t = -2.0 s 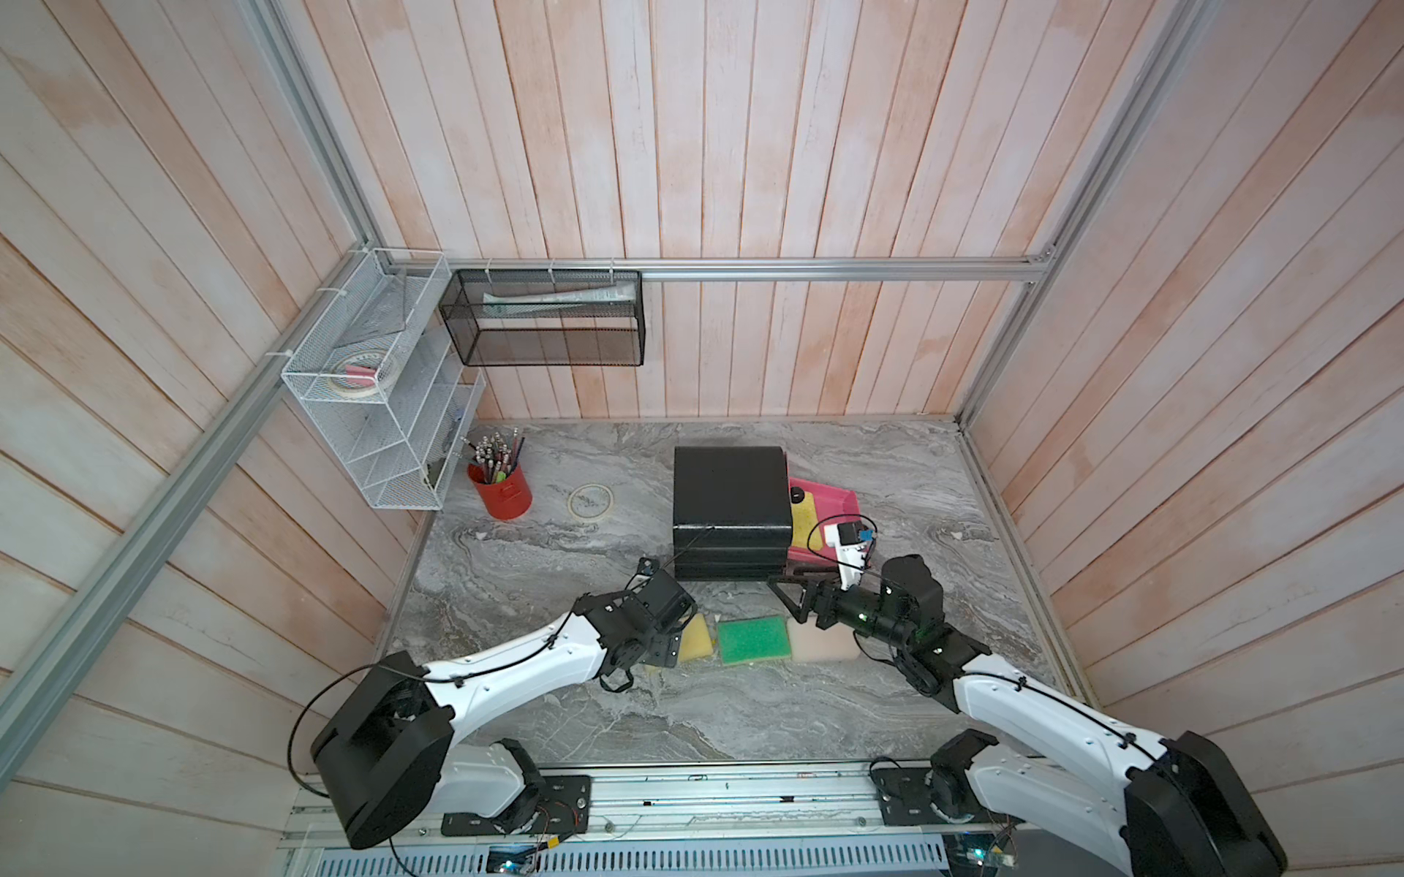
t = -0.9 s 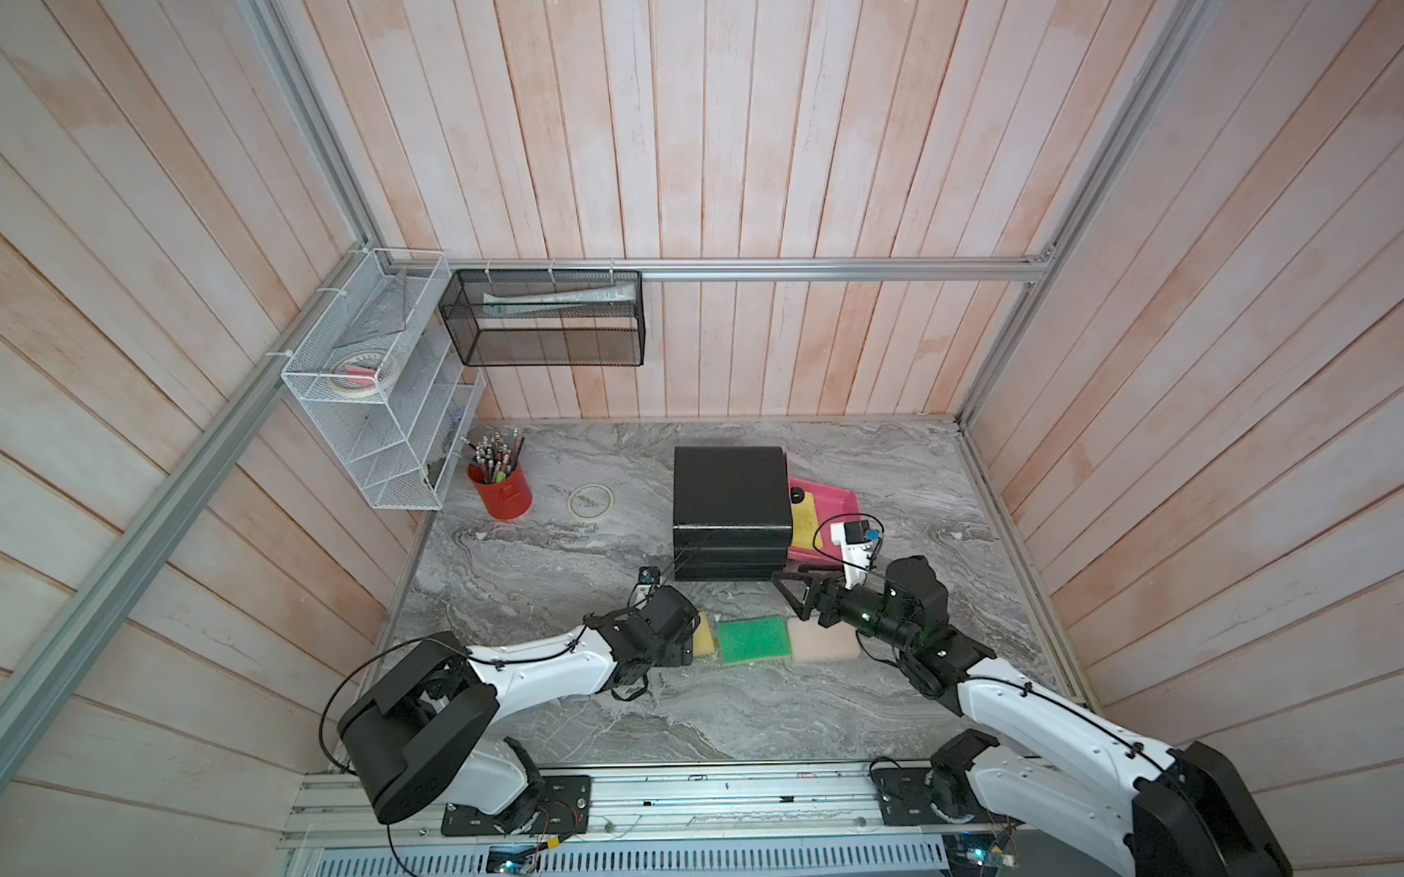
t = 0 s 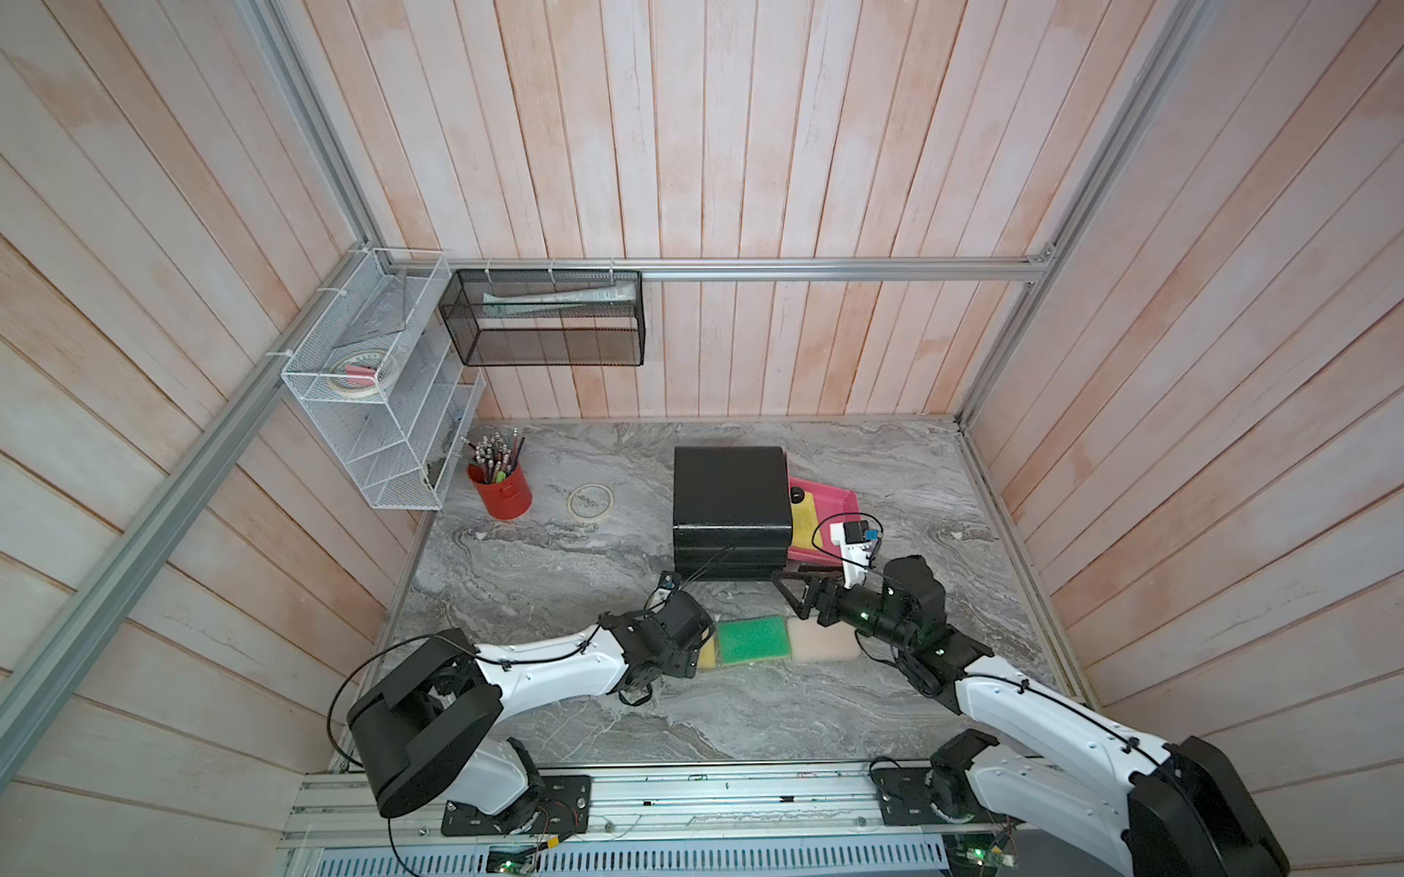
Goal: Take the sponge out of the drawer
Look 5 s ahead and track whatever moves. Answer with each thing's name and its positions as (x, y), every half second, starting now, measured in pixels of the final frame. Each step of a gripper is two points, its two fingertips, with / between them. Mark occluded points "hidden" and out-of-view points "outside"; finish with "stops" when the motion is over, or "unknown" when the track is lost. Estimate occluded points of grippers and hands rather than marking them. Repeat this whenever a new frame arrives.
bright yellow rectangular sponge: (801, 522) (801, 522) (801, 522) (801, 522) (801, 522) (811, 511) (829, 493) (816, 495) (802, 497) (767, 506) (757, 503)
robot's left gripper: (640, 637)/(687, 648) (632, 627)/(684, 636) (646, 587)/(699, 597) (647, 562)/(699, 571) (644, 563)/(695, 572) (643, 565)/(694, 574) (645, 567)/(695, 577) (686, 565)/(728, 587) (727, 551)/(762, 581) (736, 534)/(768, 565) (743, 528)/(763, 548)
robot's right gripper: (774, 576)/(799, 570) (774, 575)/(799, 569) (811, 536)/(840, 541) (812, 495)/(832, 503) (802, 509)/(819, 517) (807, 512)/(808, 512) (845, 485)/(846, 486) (878, 490)/(879, 490) (824, 499)/(824, 500) (784, 508)/(783, 509) (775, 507)/(775, 507)

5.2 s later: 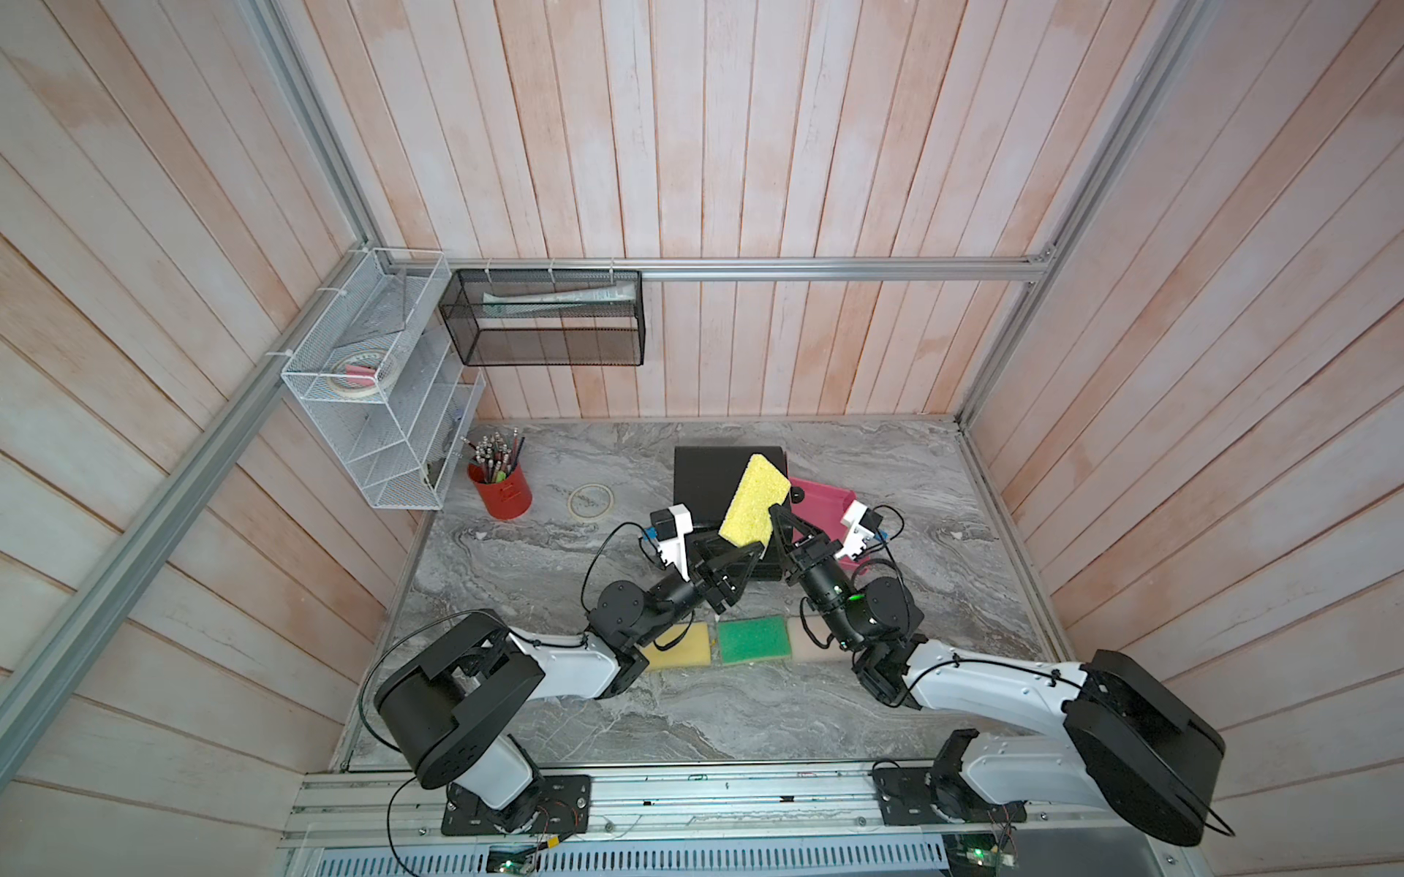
bright yellow rectangular sponge: (755, 502) (751, 508) (755, 501) (764, 501) (793, 602) (810, 708) (820, 705) (826, 704) (827, 704) stops
robot's left gripper: (744, 528)/(761, 544) (750, 529)/(756, 535) (751, 529)/(752, 530) (763, 522)/(764, 523) (774, 611)/(775, 611) (798, 722)/(798, 723) (815, 718)/(816, 719) (811, 715)/(812, 716) stops
robot's right gripper: (773, 507)/(772, 507) (769, 510)/(768, 510) (773, 506)/(772, 514) (807, 469)/(823, 476) (856, 456)/(891, 465) (857, 470)/(893, 480) (860, 482)/(894, 492) (861, 488)/(895, 498) (864, 487)/(899, 498) (871, 485)/(905, 498) (877, 489)/(910, 503)

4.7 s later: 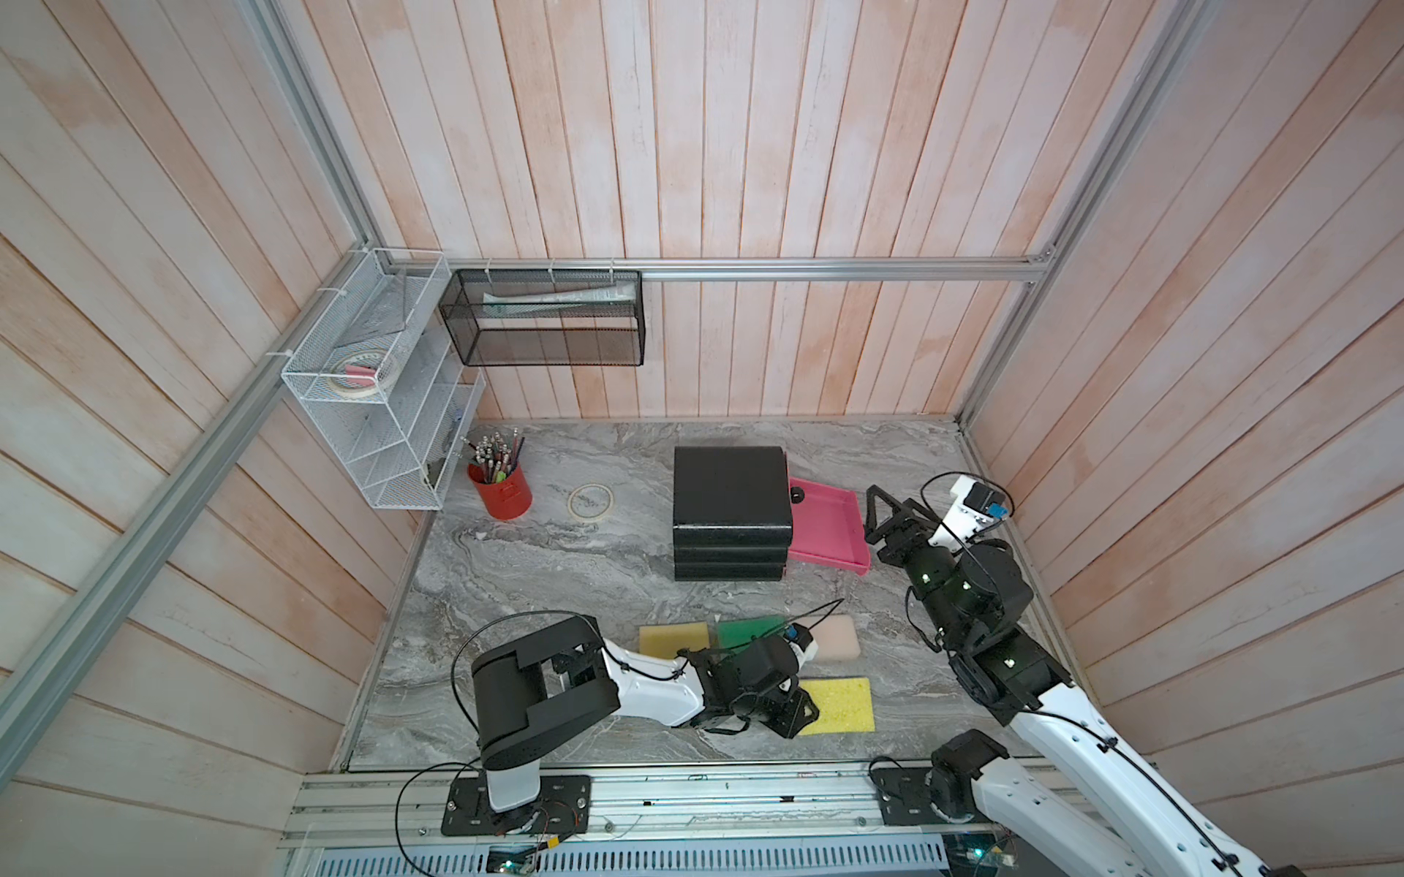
robot's left gripper: (804, 709)/(817, 717) (805, 708)/(824, 719) (804, 705)/(829, 720) (797, 697)/(832, 718) (792, 695)/(828, 717) (777, 694)/(812, 718) (718, 593)/(768, 619) (642, 523)/(691, 527) (664, 525)/(708, 530) stops
robot's right gripper: (873, 488)/(906, 501) (877, 491)/(909, 505) (880, 491)/(912, 506) (886, 492)/(916, 508) (887, 491)/(917, 507) (886, 491)/(917, 508) (875, 492)/(909, 511) (873, 487)/(904, 513) (846, 484)/(864, 505) (839, 477)/(853, 500) (849, 477)/(867, 501)

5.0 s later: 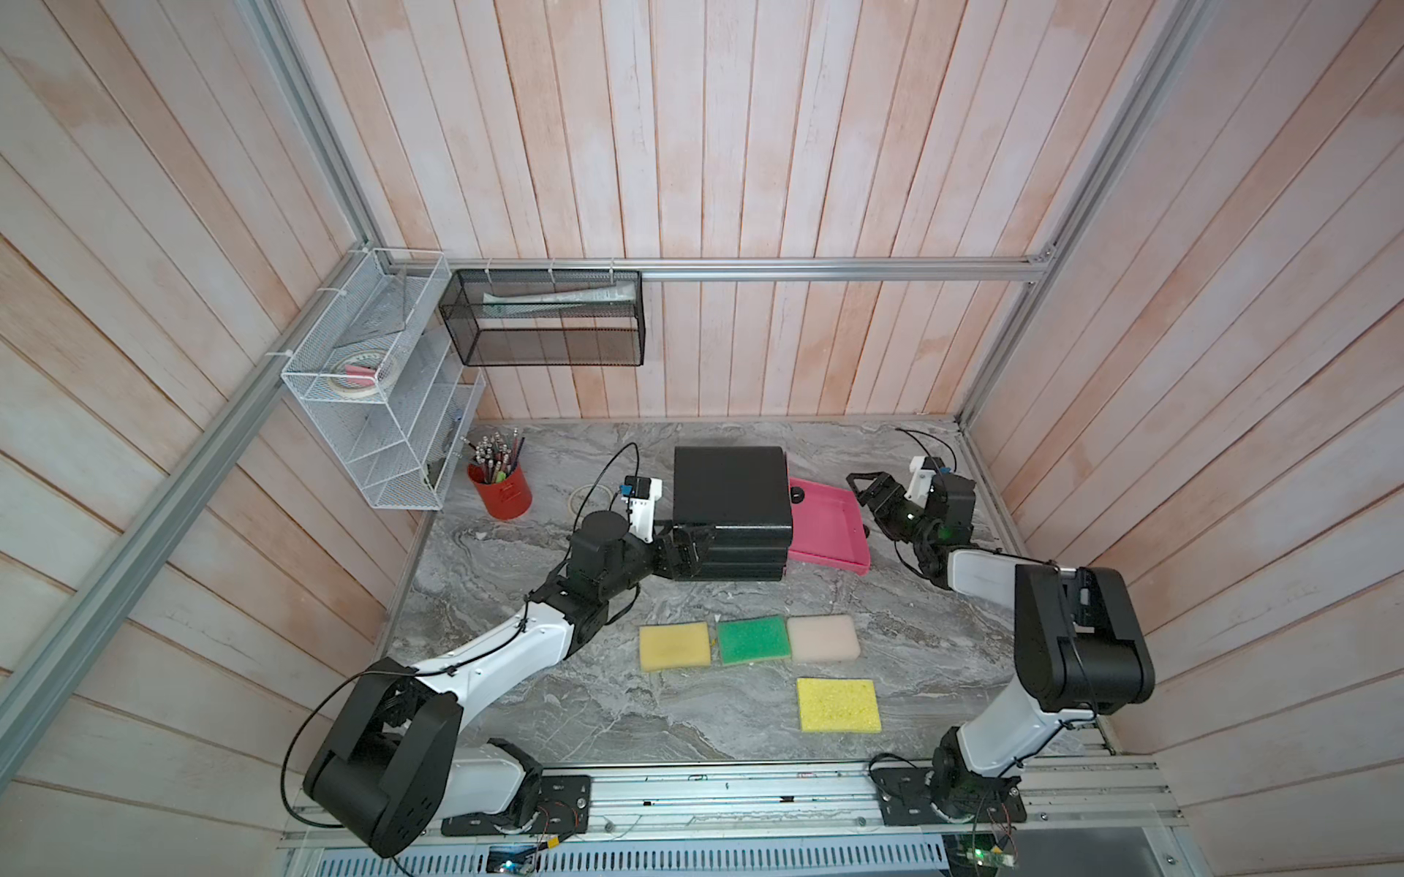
pink drawer: (827, 524) (827, 522) (785, 520) hidden hidden hidden hidden hidden hidden hidden hidden
robot's right gripper: (849, 477)/(867, 501) (840, 482)/(856, 506) (810, 471)/(823, 492) (792, 480)/(804, 500) (791, 484)/(808, 501) (779, 491)/(797, 507) (805, 484)/(827, 503) (833, 503)/(853, 524) (799, 521)/(811, 537) (788, 520)/(795, 534) (785, 522)/(789, 531)

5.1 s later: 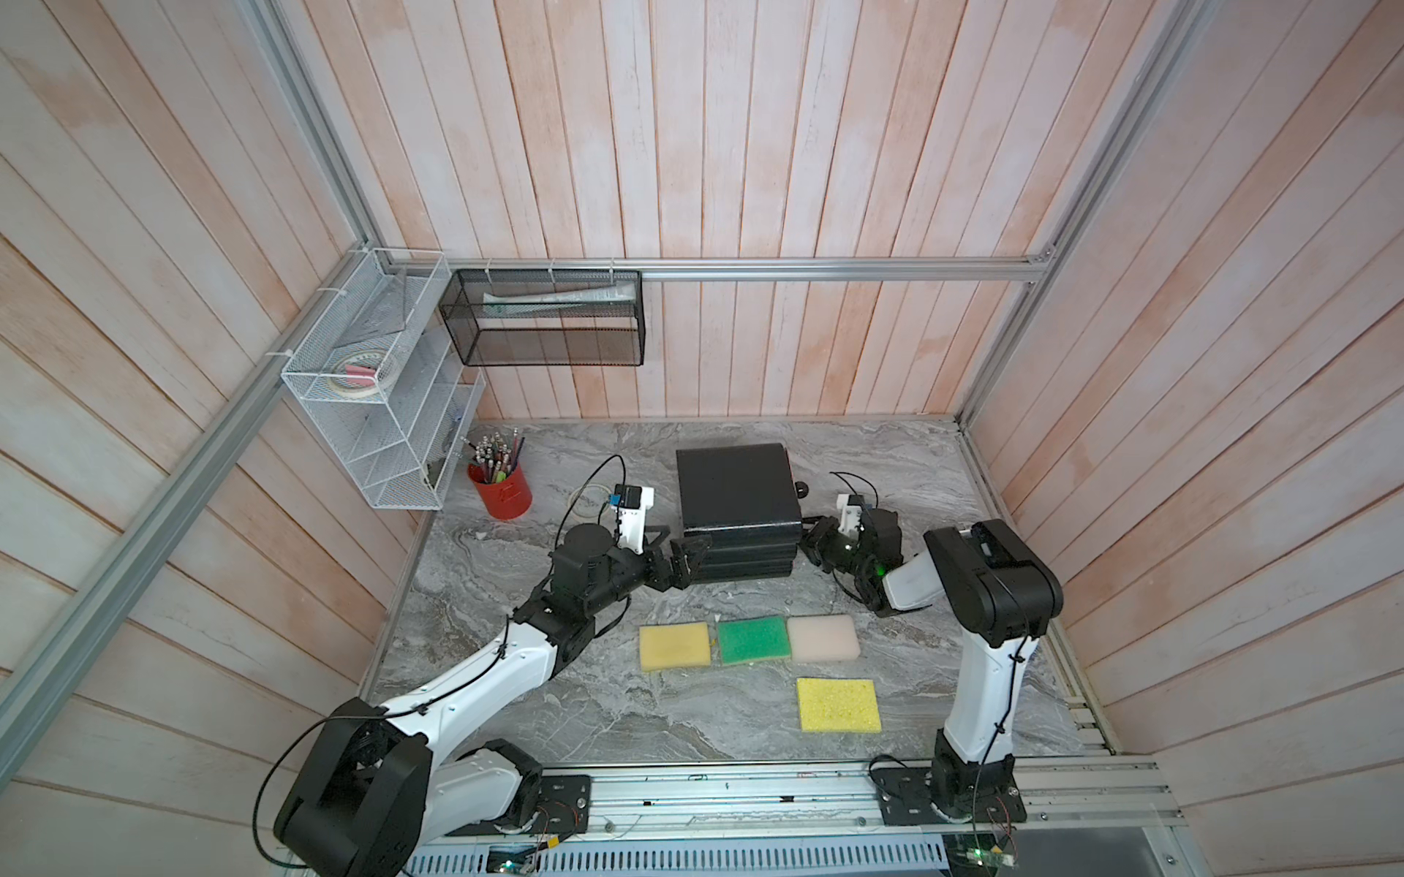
wavy yellow sponge: hidden hidden (801, 537) (820, 537) (825, 537) (825, 537) (824, 535) (834, 525) (852, 511) (813, 527) (780, 533)
robot's left gripper: (670, 529)/(710, 541) (670, 530)/(710, 541) (668, 529)/(708, 540) (668, 530)/(708, 541) (668, 532)/(708, 543) (665, 535)/(706, 547) (664, 534)/(704, 546) (663, 535)/(704, 547) (668, 540)/(706, 557) (735, 557)/(772, 586) (750, 556)/(793, 586)
robot's right gripper: (785, 522)/(789, 531) (785, 522)/(789, 531) (834, 524)/(839, 534) (862, 526)/(867, 536) (879, 500)/(898, 519) (822, 511)/(851, 519) (811, 516)/(837, 523) (825, 515)/(827, 516) (876, 493)/(877, 495) (829, 511)/(829, 512) (795, 517)/(795, 518)

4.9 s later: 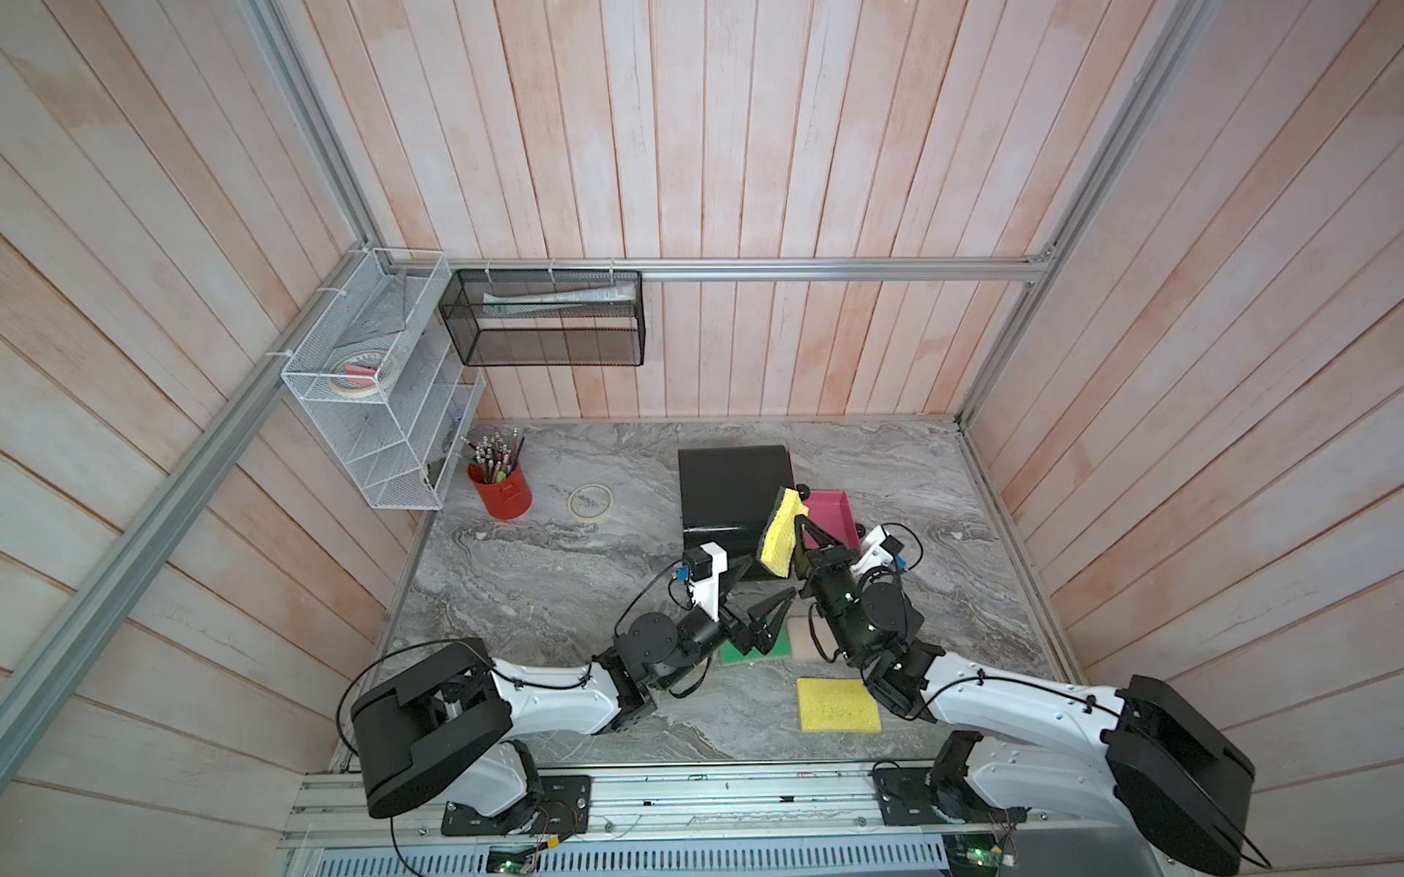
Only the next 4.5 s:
wavy yellow sponge: (781, 533) (770, 533) (763, 531) (757, 603) (750, 708) (757, 706) (767, 704) (763, 704) stops
robot's left gripper: (752, 559)/(794, 590) (753, 551)/(776, 565) (756, 552)/(758, 553) (740, 619)/(741, 620) (736, 718)/(737, 718) (736, 710)/(739, 711) (734, 702)/(751, 709) (721, 694)/(738, 700) (719, 705)/(734, 710) (710, 697)/(726, 702)
robot's right gripper: (798, 517)/(798, 518) (787, 520)/(786, 521) (801, 507)/(796, 521) (851, 478)/(877, 492) (832, 483)/(874, 496) (835, 489)/(875, 505) (841, 491)/(880, 508) (844, 493)/(883, 510) (850, 492)/(889, 510) (850, 499)/(891, 519)

